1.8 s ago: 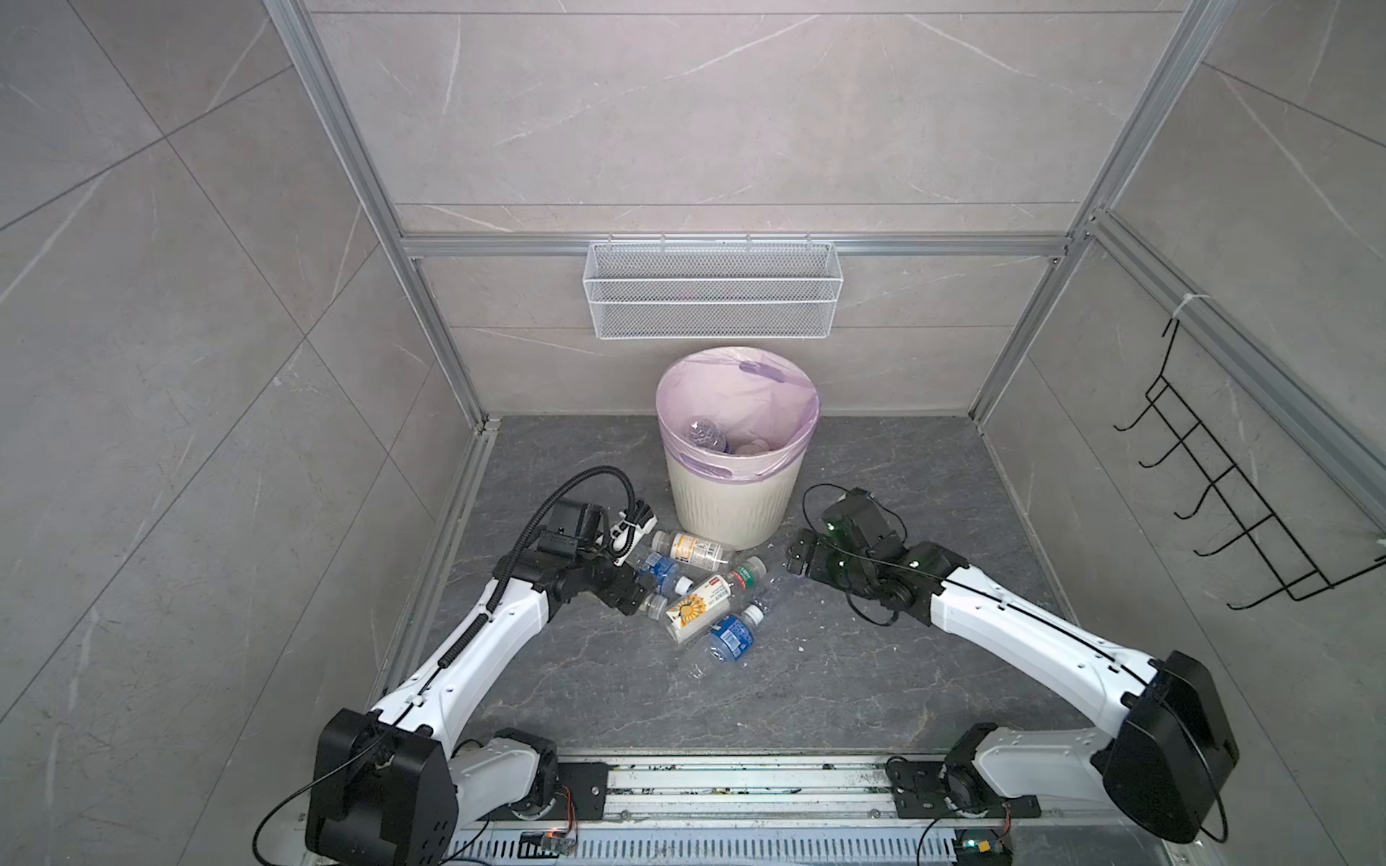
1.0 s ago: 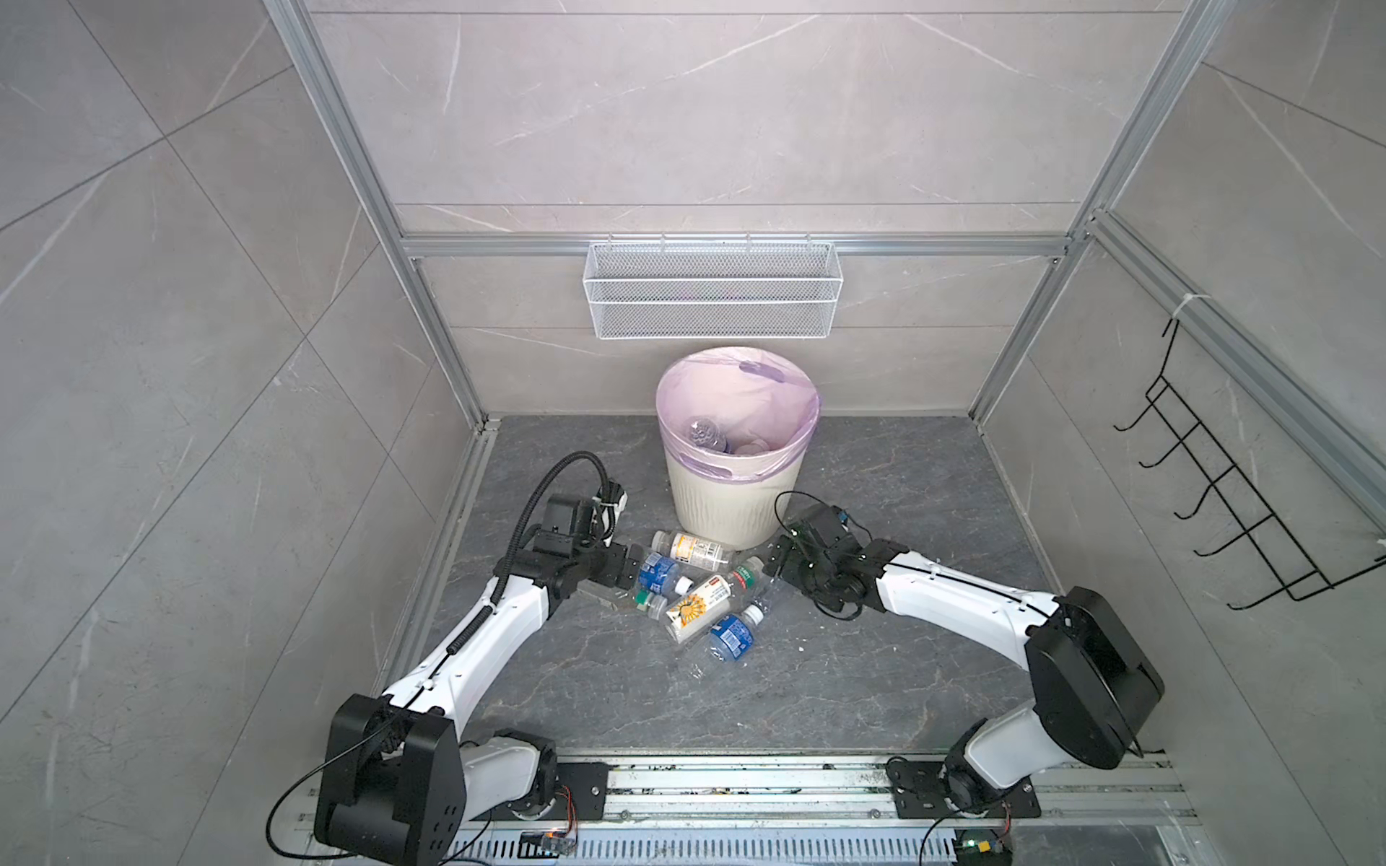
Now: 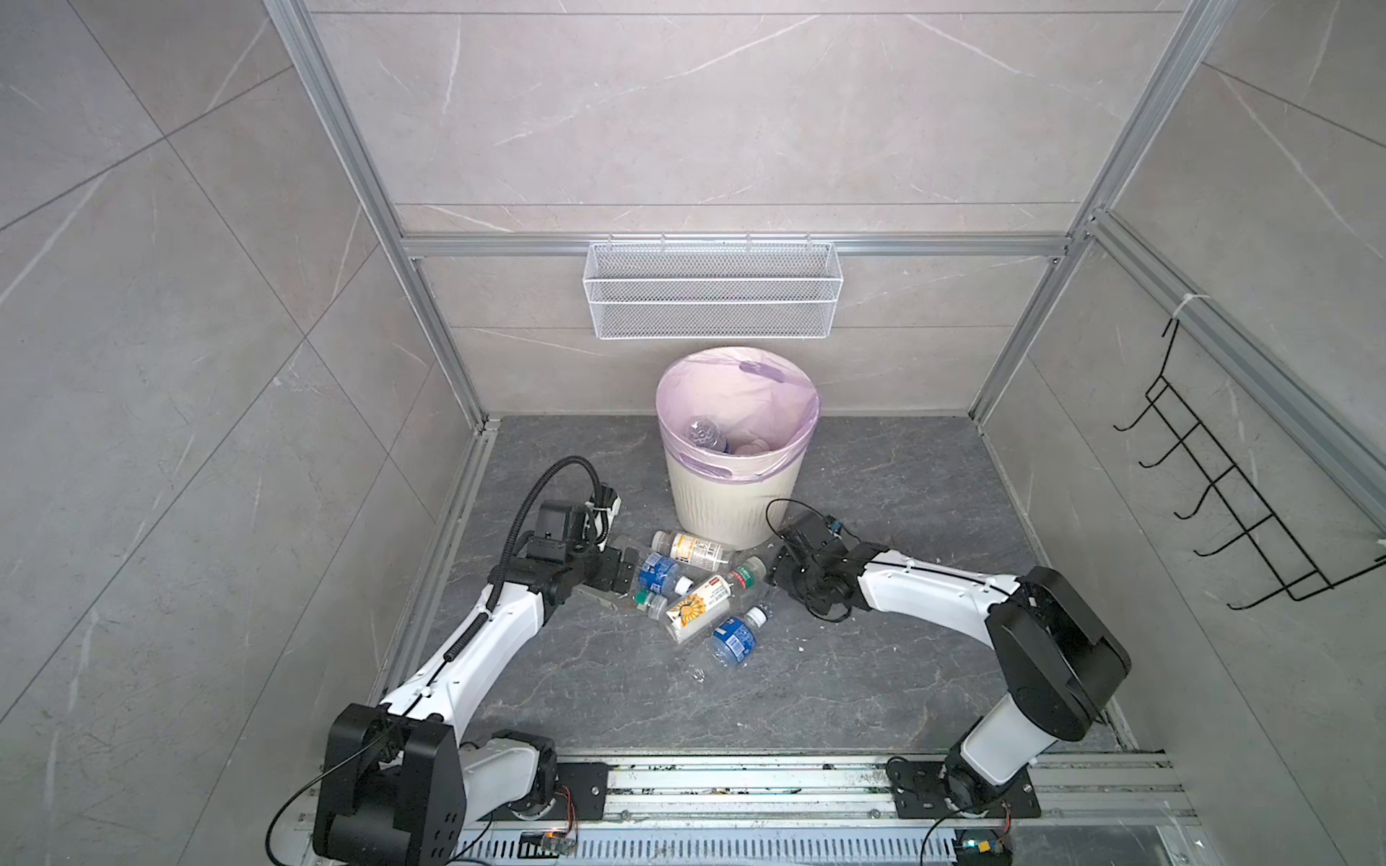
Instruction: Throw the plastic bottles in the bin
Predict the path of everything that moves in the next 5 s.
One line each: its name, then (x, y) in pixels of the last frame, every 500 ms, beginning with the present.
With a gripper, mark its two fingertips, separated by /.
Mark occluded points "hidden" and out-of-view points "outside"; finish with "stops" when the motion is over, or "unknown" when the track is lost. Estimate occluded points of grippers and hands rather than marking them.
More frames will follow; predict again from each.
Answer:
clear bottle with white cap: (790, 576) (793, 576) (796, 576) (806, 572) (814, 567) (812, 551) (805, 500) (777, 379) (757, 422) (749, 439) (749, 439)
right gripper: (771, 567)/(788, 591) (771, 574)/(793, 596) (775, 579)/(796, 599) (787, 584)/(811, 603) (799, 592)/(826, 606) (796, 580)/(828, 591) (784, 530)/(822, 542) (756, 398)/(787, 416) (765, 391)/(774, 423) (784, 442)/(783, 480) (801, 512)/(801, 549)

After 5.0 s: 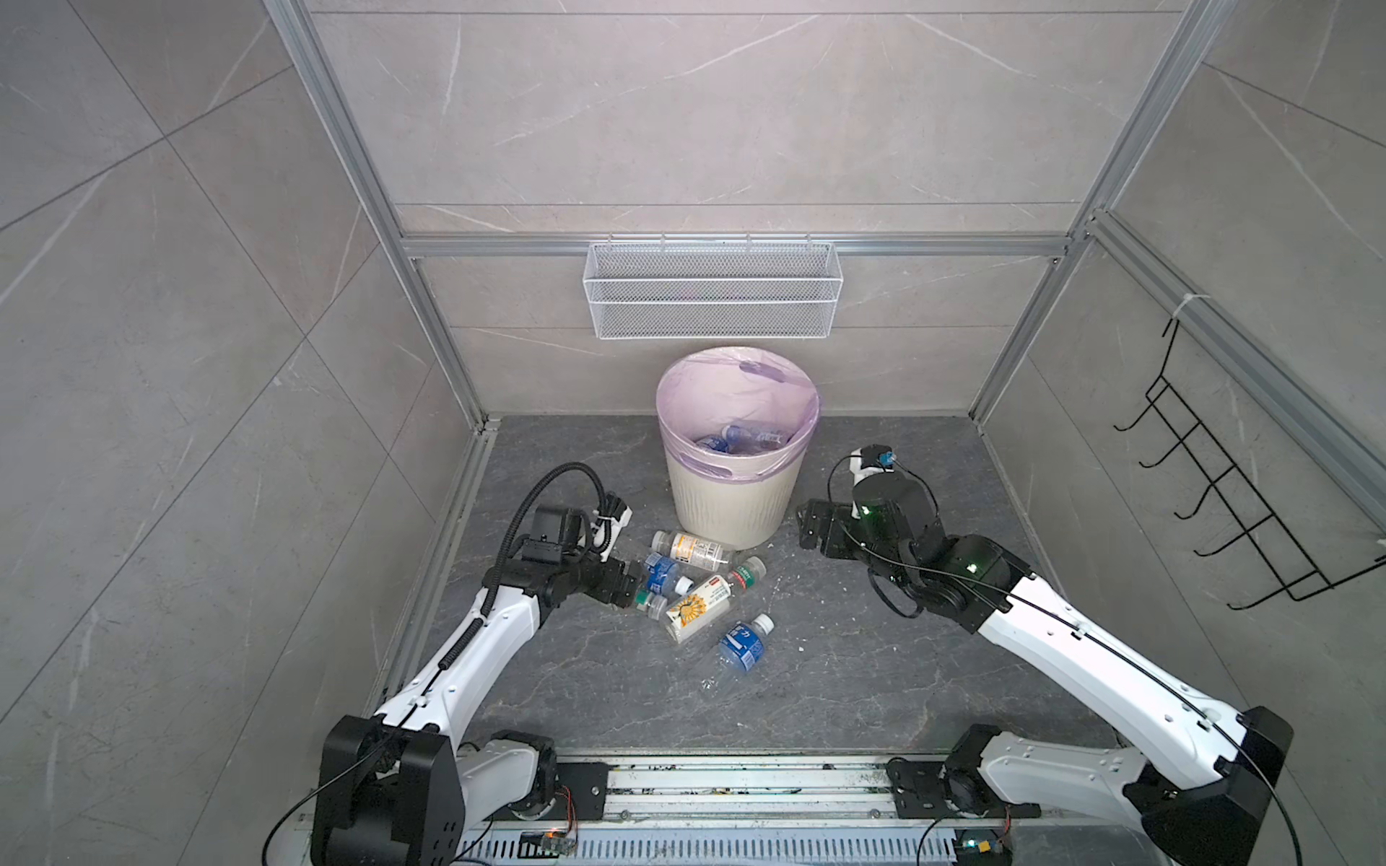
large bottle with orange and white label: (710, 600) (710, 600) (710, 600) (710, 600) (710, 600) (710, 600) (710, 599) (710, 598) (714, 599) (718, 596) (686, 569)
left gripper: (643, 576)/(630, 608) (658, 599)/(641, 626) (679, 614)/(657, 640) (694, 619)/(671, 643) (701, 617)/(678, 641) (709, 615)/(684, 639) (711, 616)/(685, 640) (713, 618)/(687, 641) (718, 621)/(690, 645) (717, 616)/(687, 640) (684, 598)/(656, 626)
right gripper: (801, 509)/(801, 546) (796, 557)/(798, 594) (803, 573)/(806, 608) (812, 581)/(814, 615) stops

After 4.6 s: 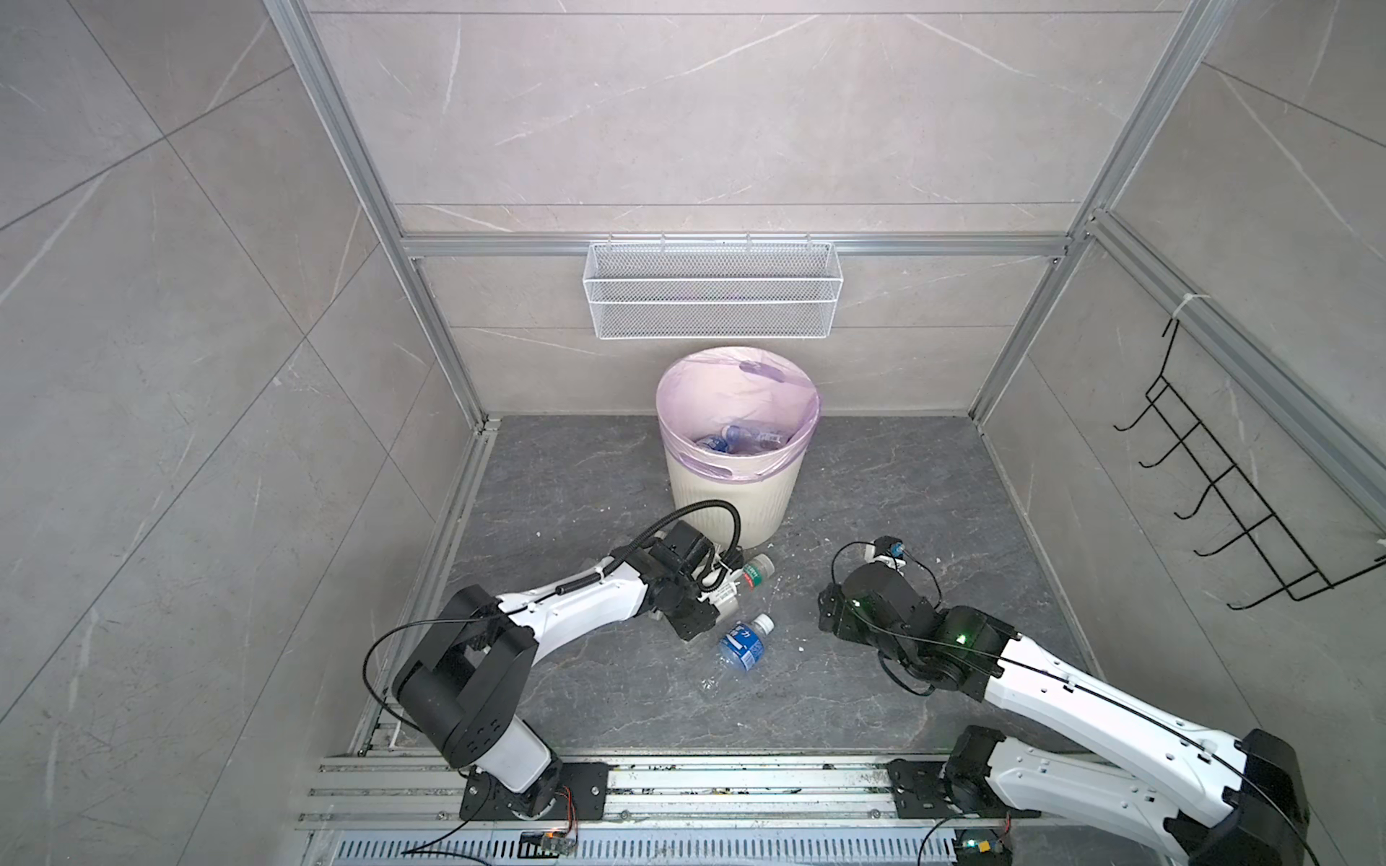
large bottle with orange and white label: (719, 595) (678, 562) (636, 529) (611, 512) (623, 431) (738, 422) (721, 426) stops
left gripper: (717, 615)/(686, 639) (675, 593)/(649, 622) (634, 572)/(611, 606) (610, 561)/(588, 600) (625, 471)/(604, 509) (727, 388)/(710, 422) (637, 400)/(626, 435) (598, 489)/(591, 522) (610, 545)/(603, 577) stops
right gripper: (821, 595)/(823, 630) (812, 590)/(814, 625) (803, 585)/(805, 619) (796, 579)/(798, 613) (796, 577)/(798, 611) (803, 580)/(806, 615) (782, 593)/(784, 628) (745, 608)/(752, 641) (730, 621)/(737, 653) (722, 631)/(731, 661) (713, 635)/(727, 665)

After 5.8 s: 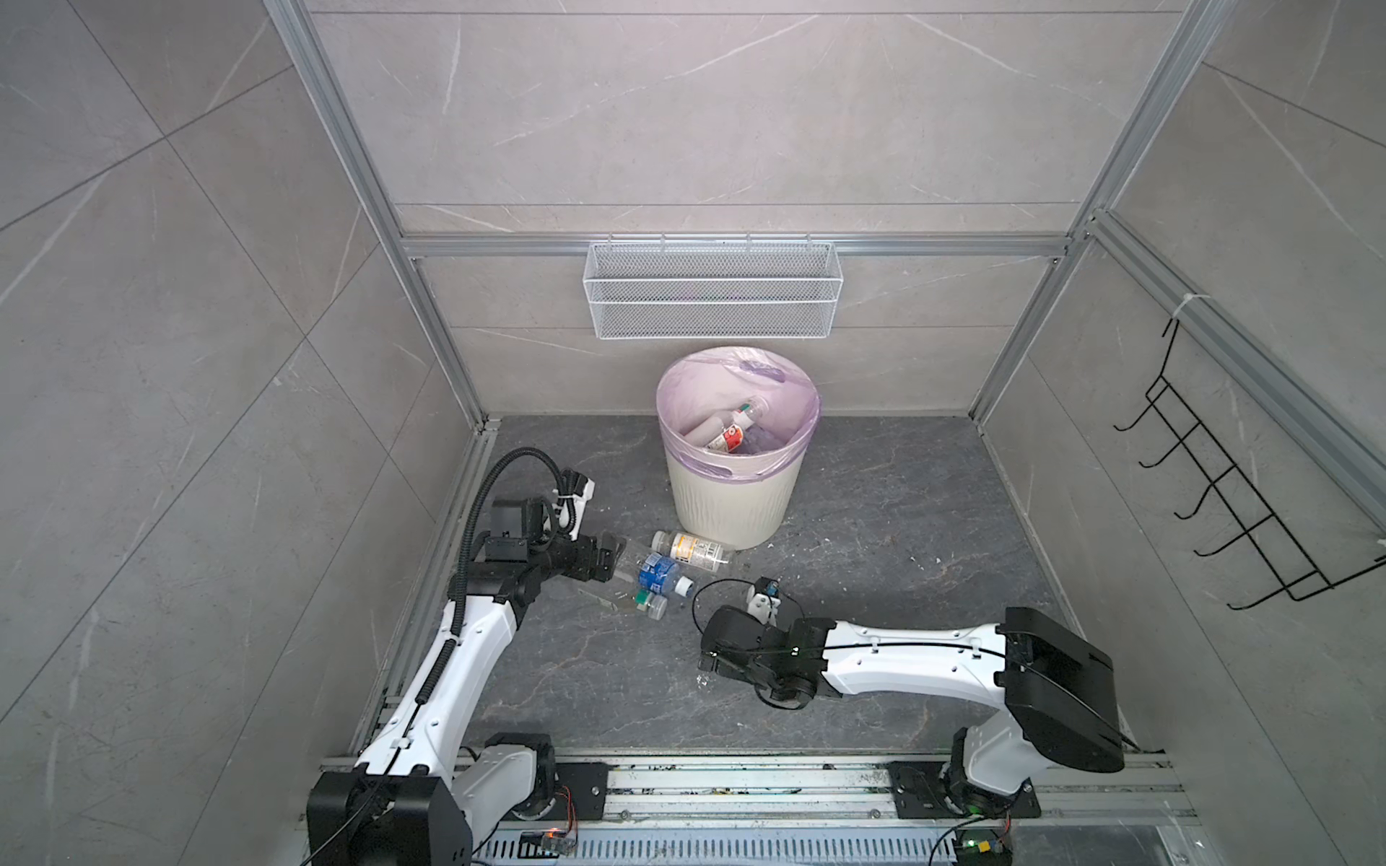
water bottle with blue label: (736, 649) (734, 648) (732, 647) hidden hidden hidden (776, 616) (794, 605) (803, 596) (806, 585) (797, 523)
left gripper: (621, 550)/(613, 580) (621, 550)/(613, 580) (621, 550)/(613, 581) (622, 551)/(614, 582) (624, 553)/(616, 583) (627, 555)/(618, 586) (629, 558)/(620, 590) (632, 563)/(623, 593) (638, 567)/(628, 599) (645, 573)/(633, 604) (651, 576)/(638, 606)
right gripper: (702, 643)/(721, 671) (698, 646)/(720, 672) (696, 647)/(720, 672) (697, 648)/(722, 668) (703, 650)/(729, 667) (726, 649)/(753, 663) (756, 642)/(785, 654) (776, 633)/(807, 644) (788, 620)/(818, 631) (787, 602)/(823, 613) (773, 536)/(814, 547)

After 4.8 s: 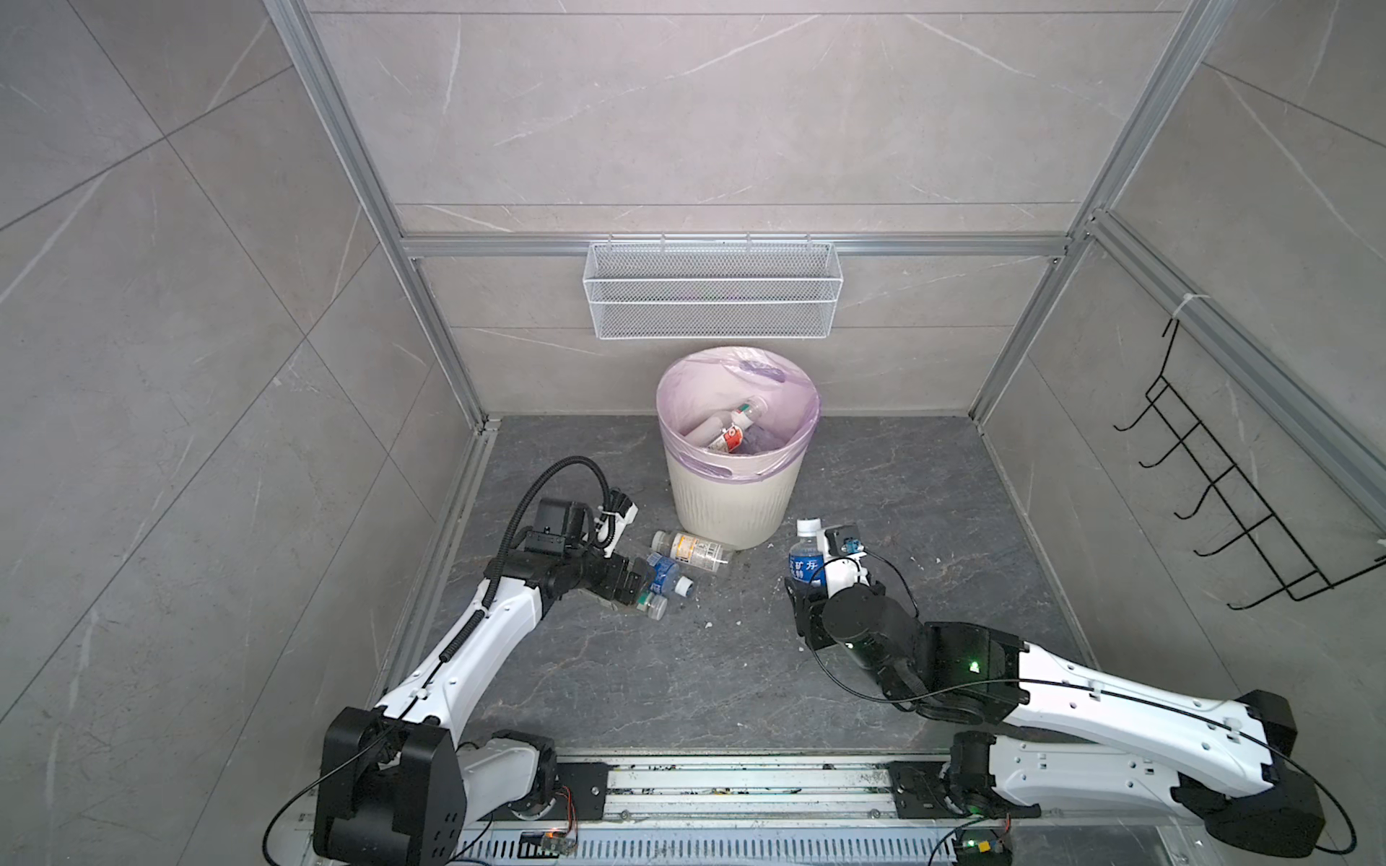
water bottle with blue label: (808, 578) (782, 442) (747, 435) stops
clear bottle with green neck band: (619, 589) (619, 589) (619, 589) (619, 589) (619, 589) (619, 589) (619, 589) (622, 590) (633, 597) (655, 609) (666, 616)
left gripper: (650, 576)/(637, 606) (652, 576)/(639, 606) (650, 574)/(637, 604) (643, 569)/(630, 600) (632, 567)/(620, 598) (609, 567)/(598, 599) (599, 566)/(590, 598) (610, 572)/(598, 603) (624, 582)/(609, 610) (646, 596)/(627, 621) (647, 595)/(629, 619)
right gripper: (786, 591)/(825, 602) (754, 455)/(797, 465) (719, 338)/(715, 377) (775, 368)/(775, 411) (772, 460)/(776, 501) (761, 517)/(770, 560) (749, 558)/(760, 598) (746, 571)/(757, 611) (738, 583)/(750, 622) (723, 600)/(737, 638) (700, 612)/(717, 648)

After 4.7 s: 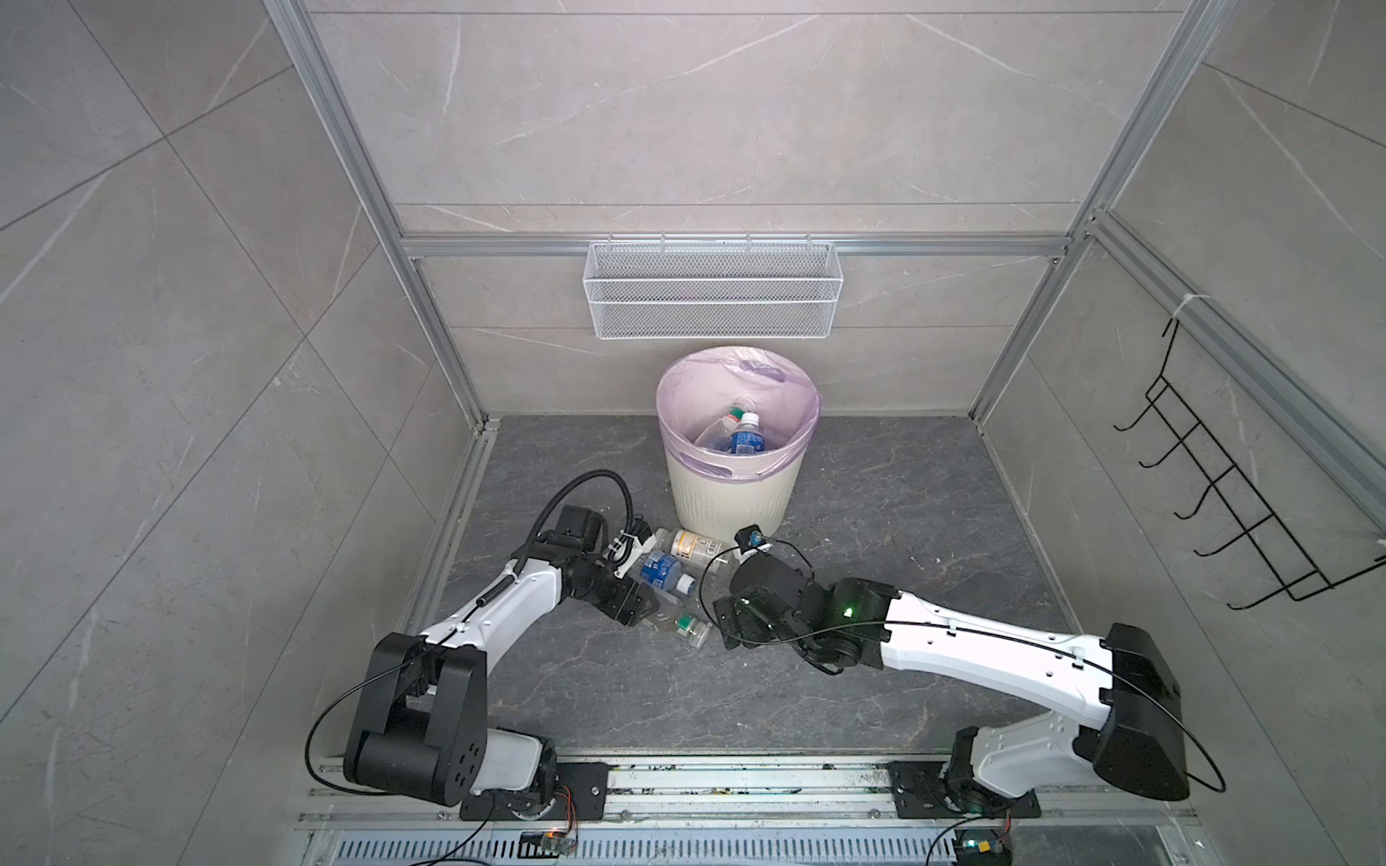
clear bottle with green neck band: (665, 615) (666, 616) (668, 618) (669, 619) (668, 622) (665, 625) (664, 629) (674, 637) (705, 640) (738, 632) (768, 620)
left gripper: (654, 602)/(635, 626) (642, 590)/(626, 615) (621, 575)/(609, 602) (608, 568)/(599, 598) (610, 569)/(600, 600) (611, 571)/(600, 601) (612, 572)/(601, 602) (614, 572)/(603, 603) (617, 575)/(605, 605) (623, 582)/(610, 609) (631, 589)/(618, 615)
right gripper: (715, 608)/(730, 645) (691, 614)/(709, 650) (659, 615)/(679, 648) (629, 615)/(651, 646) (623, 622)/(646, 651) (625, 630)/(649, 657) (628, 632)/(652, 658) (641, 637)/(665, 662) (676, 642)/(701, 665) (716, 638)/(746, 652) (749, 627)/(783, 634)

